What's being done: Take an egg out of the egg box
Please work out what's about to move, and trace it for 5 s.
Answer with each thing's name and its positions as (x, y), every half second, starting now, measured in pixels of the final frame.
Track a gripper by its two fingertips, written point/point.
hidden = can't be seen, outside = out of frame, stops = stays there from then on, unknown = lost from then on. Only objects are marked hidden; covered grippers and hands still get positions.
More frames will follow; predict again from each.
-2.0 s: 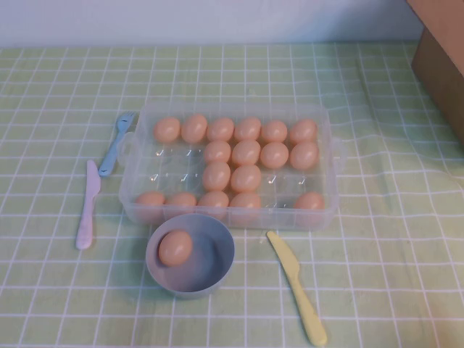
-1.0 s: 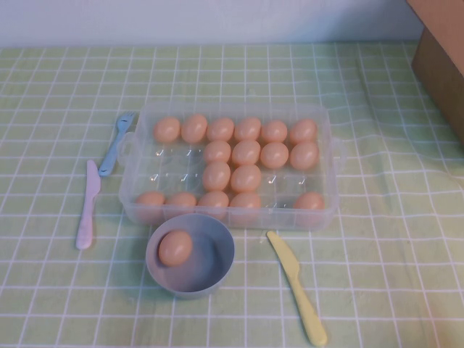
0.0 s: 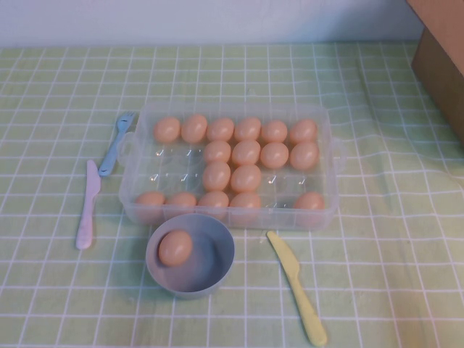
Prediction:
robot's right gripper: outside outside outside (334, 215)/(334, 215) (281, 177)/(282, 176) (244, 178)/(274, 174) (234, 166)/(267, 167) (232, 170)/(264, 172) (233, 178)/(264, 179) (233, 180)/(264, 181) (235, 178)/(260, 178)

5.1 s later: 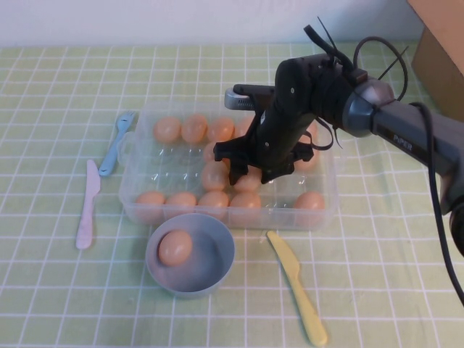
brown egg: (247, 179) (225, 180) (205, 199) (201, 235) (207, 247) stops
brown egg: (175, 248) (175, 248) (175, 248) (175, 249) (175, 252) (175, 254) stops
robot's right gripper: (235, 178)/(260, 178) (233, 146)/(261, 140) (179, 214)/(204, 197) (190, 247)/(212, 230) (196, 255)/(218, 239) (192, 248)/(217, 230) (207, 211)/(228, 198) (376, 276)/(377, 275) outside outside outside

